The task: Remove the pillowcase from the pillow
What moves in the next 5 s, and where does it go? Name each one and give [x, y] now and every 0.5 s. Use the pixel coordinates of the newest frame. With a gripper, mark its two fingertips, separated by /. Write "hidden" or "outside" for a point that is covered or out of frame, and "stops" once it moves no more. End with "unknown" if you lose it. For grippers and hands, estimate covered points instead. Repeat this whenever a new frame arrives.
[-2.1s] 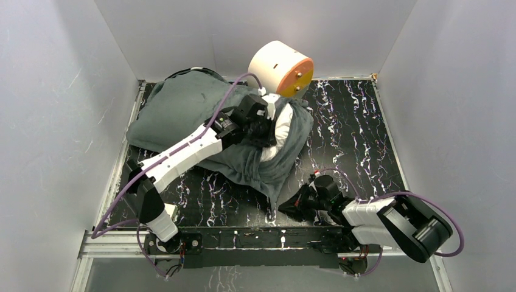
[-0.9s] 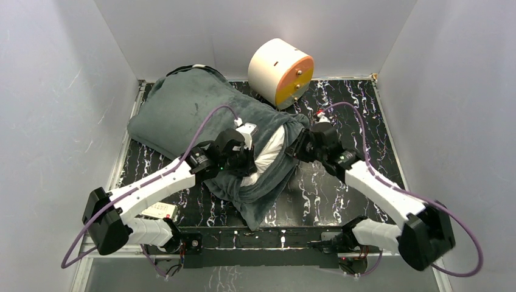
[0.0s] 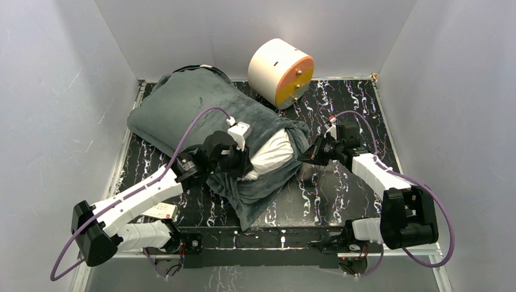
robot's left gripper: [251, 167]/[253, 168] [284, 158]/[297, 176] [277, 149]/[289, 169] [273, 142]/[285, 160] [273, 154]/[273, 154] [260, 163]/[261, 163] [256, 167]/[256, 167] [257, 163]/[258, 163] [255, 164]/[255, 164] [260, 129]/[279, 145] [238, 142]/[251, 152]
robot's right gripper: [300, 158]/[300, 158] [301, 159]/[301, 159] [302, 158]/[302, 158] [301, 158]/[301, 158] [304, 159]/[304, 159] [298, 157]/[299, 158] [296, 143]/[304, 147] [300, 145]/[300, 145] [294, 155]/[294, 155] [297, 146]/[303, 149] [272, 163]/[283, 168]

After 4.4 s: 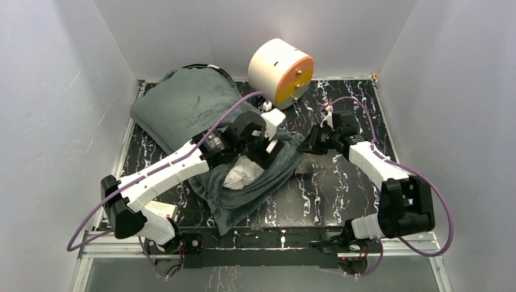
robot's left gripper: [257, 144]/[274, 159] [241, 145]/[258, 160] [235, 144]/[246, 151] [218, 134]/[223, 136] [223, 130]/[223, 130] [225, 132]/[225, 132] [222, 132]/[229, 134] [212, 145]/[230, 148] [219, 167]/[237, 170] [208, 159]/[208, 159] [207, 163]/[211, 163]
robot's right gripper: [298, 148]/[300, 149] [287, 156]/[297, 160] [260, 171]/[269, 175] [282, 168]/[282, 168] [297, 156]/[298, 156] [279, 171]/[288, 175] [264, 174]/[273, 180] [266, 176]/[268, 177] [264, 177]/[267, 179] [276, 179]/[276, 179] [275, 183]/[275, 183]

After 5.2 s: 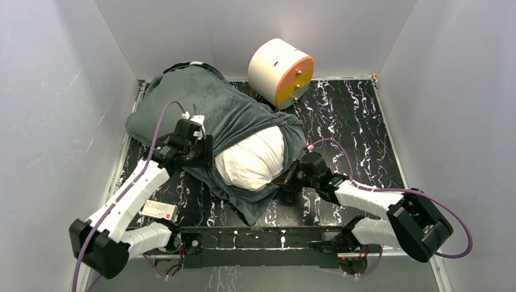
robot's left gripper: [202, 161]/[214, 161] [233, 155]/[250, 165] [246, 170]/[261, 188] [247, 174]/[247, 174] [250, 174]/[250, 175] [250, 167]/[250, 167] [254, 155]/[254, 156] [256, 147]/[256, 147] [238, 172]/[252, 184] [261, 168]/[278, 188] [244, 169]/[262, 185]
robot's right gripper: [275, 182]/[275, 182] [275, 180]/[275, 180] [275, 180]/[275, 180] [273, 181]/[275, 183] [261, 184]/[267, 190] [260, 188]/[260, 188] [255, 183]/[256, 184] [255, 187]/[256, 187] [263, 188]/[263, 188] [259, 187]/[260, 188] [281, 178]/[286, 182]

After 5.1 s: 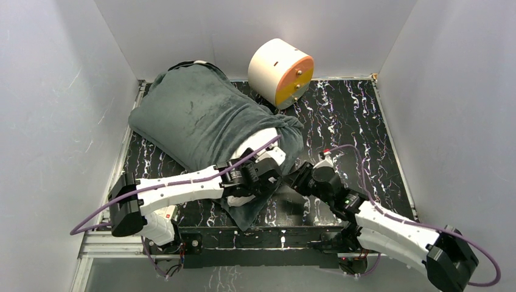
white pillow: [209, 131] [208, 132] [208, 133] [207, 134] [207, 134] [207, 134] [207, 136] [202, 141] stops
robot's left gripper: [244, 170]/[260, 185] [248, 181]/[248, 181] [242, 180]/[242, 180] [243, 168]/[263, 183] [261, 158]/[276, 178] [258, 168]/[258, 168] [243, 170]/[243, 170] [235, 179]/[235, 179] [235, 179]/[235, 179] [232, 178]/[232, 178] [235, 180]/[235, 181]
robot's right gripper: [281, 177]/[287, 181] [279, 162]/[282, 164] [297, 155]/[298, 155] [295, 161]/[295, 161] [296, 162]/[296, 162] [297, 163]/[297, 163] [293, 147]/[293, 148] [296, 140]/[304, 143] [279, 146]/[281, 146] [285, 137]/[286, 137] [291, 144]/[301, 148]

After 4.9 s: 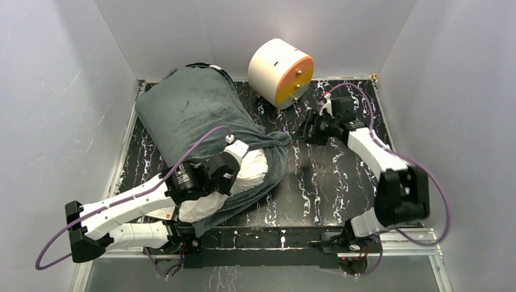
white pillow: [202, 140] [202, 140] [204, 140] [203, 140] [203, 141] [204, 142] [207, 146] [208, 147] [207, 148] [210, 150] [212, 150]
robot's left gripper: [233, 181]/[233, 181] [235, 180]/[236, 180] [235, 175]/[235, 175] [235, 176]/[242, 181] [266, 156]/[282, 177] [259, 165]/[264, 172] [257, 164]/[257, 164] [255, 172]/[255, 172] [258, 175]/[258, 175] [257, 184]/[257, 184] [263, 181]/[263, 181]
robot's right gripper: [292, 136]/[304, 141] [277, 163]/[283, 166] [301, 157]/[301, 157] [294, 164]/[294, 164] [295, 164]/[295, 164] [296, 165]/[296, 165] [303, 155]/[303, 155] [305, 147]/[314, 153] [285, 156]/[292, 159] [277, 133]/[277, 133] [275, 130]/[284, 132]

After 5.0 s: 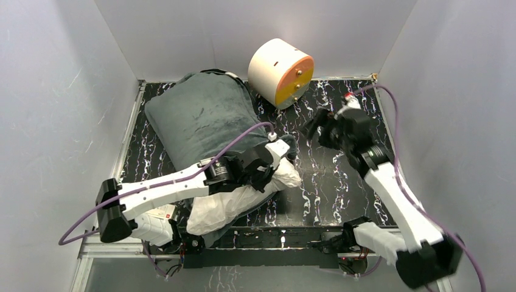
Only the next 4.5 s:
white pillow: [212, 150] [226, 148] [226, 148] [226, 148] [228, 144] [231, 140] [233, 135] [232, 133] stops
robot's left gripper: [270, 179]/[271, 180] [296, 147]/[315, 163] [240, 133]/[263, 145] [235, 148]/[257, 159] [224, 158]/[247, 166] [234, 176]/[255, 181] [245, 186]/[262, 188] [257, 185]/[257, 185] [237, 174]/[237, 174] [231, 179]/[248, 182]
robot's right gripper: [300, 129]/[319, 136] [336, 148]/[352, 162] [303, 162]/[317, 173] [298, 162]/[299, 163] [307, 141]/[321, 150] [296, 172]/[304, 183] [279, 181]/[282, 183] [288, 173]/[288, 173] [302, 159]/[302, 159] [303, 162]/[303, 162]

